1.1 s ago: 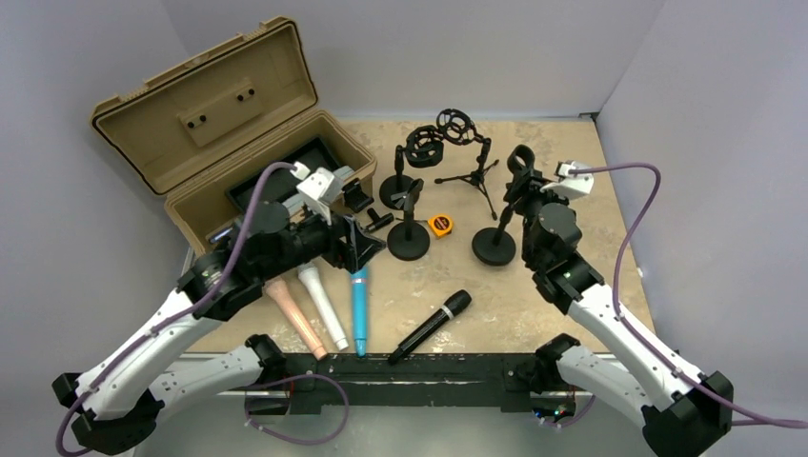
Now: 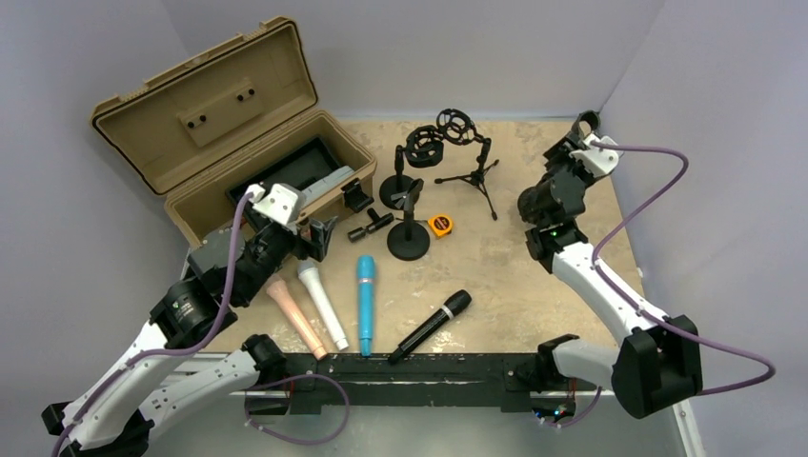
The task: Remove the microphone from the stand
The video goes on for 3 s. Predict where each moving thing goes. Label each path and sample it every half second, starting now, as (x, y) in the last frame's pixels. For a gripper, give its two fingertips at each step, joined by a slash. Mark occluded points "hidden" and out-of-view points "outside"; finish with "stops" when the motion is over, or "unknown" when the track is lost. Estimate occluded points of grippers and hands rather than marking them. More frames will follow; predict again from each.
black round-base stand with microphone clip: (554, 175) (520, 188) (512, 188) (509, 190) stops
robot's left gripper: (300, 194)/(336, 214) (288, 193)/(326, 211) (288, 193)/(326, 211) (288, 193)/(326, 211) (291, 193)/(329, 211) (215, 196)/(260, 207) (166, 205)/(209, 211)
robot's right gripper: (578, 135)/(596, 150) (529, 152)/(546, 164) (517, 162)/(534, 173) (514, 168)/(532, 177) (511, 146)/(549, 161) (587, 122)/(632, 128) (654, 153)/(698, 150)

